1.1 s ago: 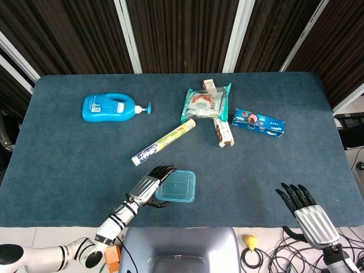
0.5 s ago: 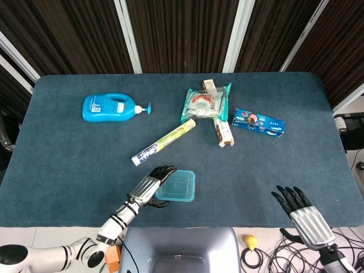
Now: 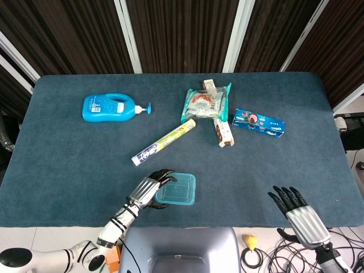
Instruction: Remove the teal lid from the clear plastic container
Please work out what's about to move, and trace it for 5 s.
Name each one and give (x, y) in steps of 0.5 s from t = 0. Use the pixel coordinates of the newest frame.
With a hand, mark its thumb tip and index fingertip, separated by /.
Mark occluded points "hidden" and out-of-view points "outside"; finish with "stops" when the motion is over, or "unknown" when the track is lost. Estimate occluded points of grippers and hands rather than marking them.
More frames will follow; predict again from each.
left robot hand: (168, 205)/(177, 180) (169, 207)/(176, 184) (168, 208)/(174, 186) (168, 207)/(174, 186) (167, 207)/(173, 186) (167, 207)/(173, 186) (166, 206)/(172, 185) (165, 205)/(171, 184) (165, 206)/(170, 185) (166, 206)/(170, 179) (163, 200)/(165, 165)
right robot hand: (278, 229)/(268, 193) (235, 217)/(223, 183) (193, 210)/(180, 177) (187, 209)/(174, 177) (186, 208)/(174, 175) (186, 207)/(173, 174) (185, 205)/(173, 171) (182, 201)/(170, 168) (182, 201)/(169, 171) (183, 204)/(168, 176) (182, 204)/(168, 176)

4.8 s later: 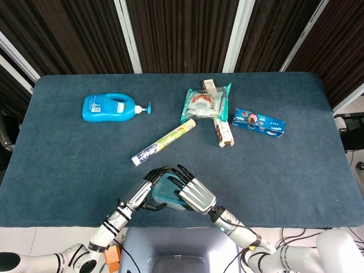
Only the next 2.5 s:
teal plastic lid: (172, 190) (173, 184) (183, 175) (227, 162) (231, 174) (230, 176)
clear plastic container: (172, 193) (173, 191) (165, 186) (167, 192) stops
left robot hand: (167, 204)/(170, 169) (158, 194)/(158, 158) (146, 186)/(145, 151) (125, 188)/(127, 155) (120, 193)/(123, 161) (111, 210)/(121, 179)
right robot hand: (183, 205)/(168, 177) (182, 201)/(169, 175) (189, 192)/(177, 165) (230, 176)/(222, 150) (229, 190)/(220, 161) (242, 209)/(238, 170)

